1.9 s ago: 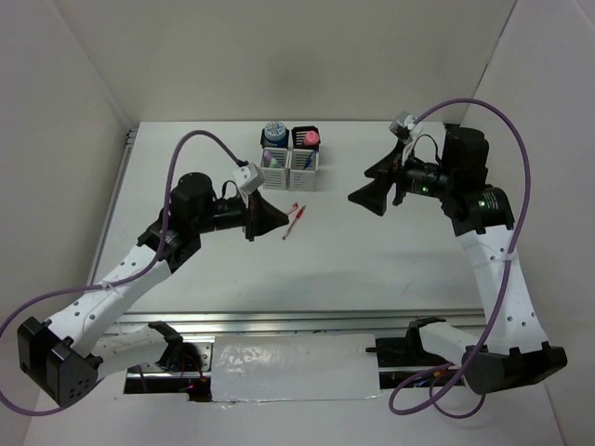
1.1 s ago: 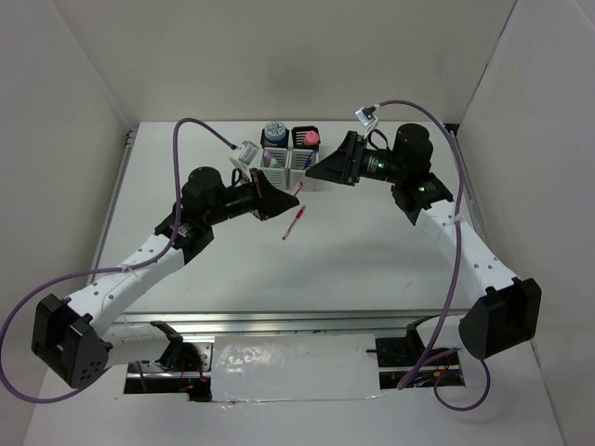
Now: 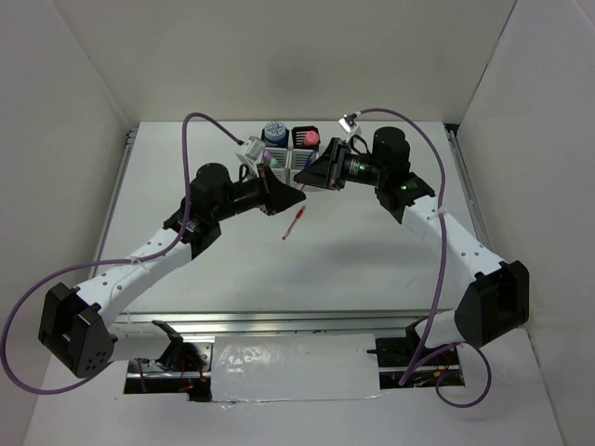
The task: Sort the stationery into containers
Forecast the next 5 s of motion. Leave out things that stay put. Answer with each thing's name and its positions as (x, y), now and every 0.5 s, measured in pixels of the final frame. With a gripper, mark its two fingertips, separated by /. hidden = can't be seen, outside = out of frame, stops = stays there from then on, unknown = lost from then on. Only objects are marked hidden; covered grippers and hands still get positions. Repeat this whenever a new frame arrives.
red pen cap: (302, 187) (310, 185) (366, 177) (386, 193) (388, 200) (389, 202) (375, 196) (360, 190) (344, 184) (338, 191) (333, 195)
red pen: (294, 223) (294, 223) (294, 223) (294, 223) (294, 223) (292, 222) (296, 221) (300, 220) (305, 218) (311, 219) (314, 219)
robot's left gripper: (305, 194)/(305, 194) (301, 193)/(309, 197) (270, 198)/(293, 215) (277, 212)/(286, 219) (286, 214)/(297, 221) (289, 219)/(296, 223) (284, 240)/(285, 240) (295, 207)/(296, 209) (305, 219)/(305, 220) (312, 220)/(312, 221) (313, 220)/(314, 222)
robot's right gripper: (294, 177)/(296, 178) (297, 175)/(298, 176) (369, 161)/(370, 161) (383, 182)/(385, 182) (385, 190)/(387, 190) (386, 192)/(388, 192) (365, 198)/(367, 198) (358, 164)/(360, 163) (337, 170)/(338, 169) (330, 179)/(330, 178) (328, 182)/(328, 181)

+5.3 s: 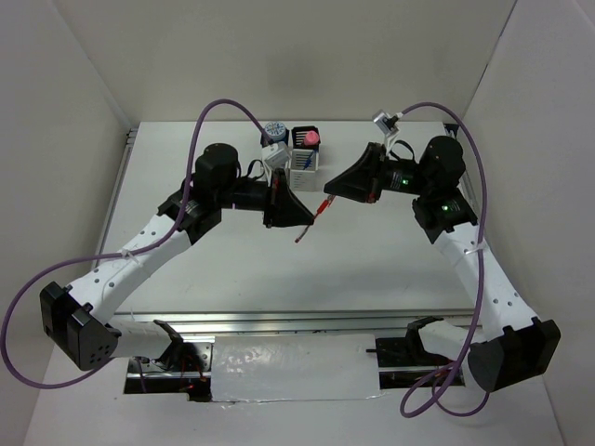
red pen cap: (331, 198) (325, 196) (324, 207) (323, 219) (339, 184) (337, 174) (335, 174) (333, 174) (331, 175) (329, 178) (326, 179)
red pen: (314, 218) (319, 221) (321, 232) (323, 243) (332, 208) (328, 198) (326, 197) (324, 197) (322, 198) (320, 202) (319, 203)
robot's left gripper: (314, 219)/(315, 220) (319, 218)/(319, 219) (314, 218)/(314, 218) (306, 187)/(308, 189) (298, 210)/(303, 223) (311, 219)/(316, 236) (316, 218)/(321, 234) (319, 218)/(323, 231) (322, 222)/(323, 223) (320, 225)/(320, 227) (321, 227)/(321, 228)
robot's right gripper: (324, 186)/(325, 185) (316, 186)/(316, 185) (308, 191)/(308, 190) (311, 219)/(312, 219) (332, 171)/(333, 171) (330, 159)/(331, 158) (328, 158)/(328, 158) (325, 159)/(325, 159) (324, 158)/(325, 158) (320, 165)/(321, 164) (318, 166)/(319, 165)

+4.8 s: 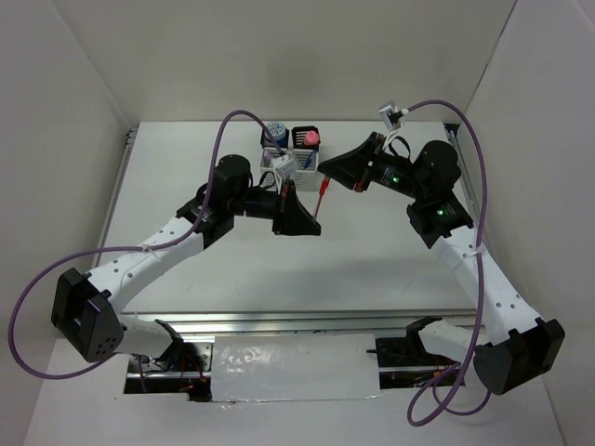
red pen cap: (326, 179) (326, 179) (325, 181) (323, 183) (323, 183) (324, 181) (324, 179) (327, 175) (329, 170) (336, 137) (322, 137)
red pen: (319, 203) (318, 203) (317, 204) (316, 206) (315, 206) (313, 203) (314, 201) (316, 197) (320, 193) (329, 154) (316, 152)
robot's left gripper: (321, 227)/(321, 228) (320, 226)/(320, 227) (317, 228)/(318, 229) (316, 229)/(317, 230) (316, 230)/(316, 231) (311, 227)/(312, 228) (311, 224)/(312, 225) (313, 222)/(313, 223) (308, 217)/(314, 230) (255, 178)/(273, 185) (224, 178)/(245, 172)
robot's right gripper: (318, 167)/(319, 165) (318, 166)/(319, 164) (317, 169)/(318, 168) (315, 171)/(315, 170) (314, 172)/(315, 170) (317, 169)/(317, 168) (319, 166)/(320, 165) (321, 163)/(321, 163) (322, 160)/(323, 159) (333, 123)/(335, 122) (318, 127)/(320, 126)

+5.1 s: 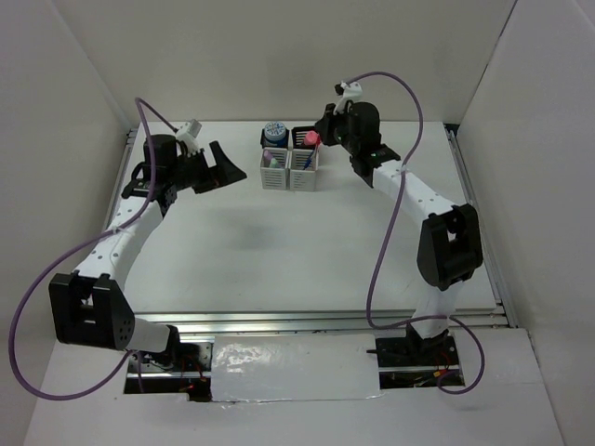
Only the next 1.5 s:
red pen cap: (320, 138) (316, 138) (314, 155) (314, 155)
red pen: (314, 151) (311, 151) (309, 164) (309, 164)
robot's left gripper: (223, 180)/(244, 174) (218, 182)/(237, 174) (216, 186)/(236, 178) (197, 192)/(224, 190)
robot's right gripper: (318, 124)/(320, 123) (314, 118)/(317, 118) (298, 127)/(317, 125) (384, 129)/(409, 127)

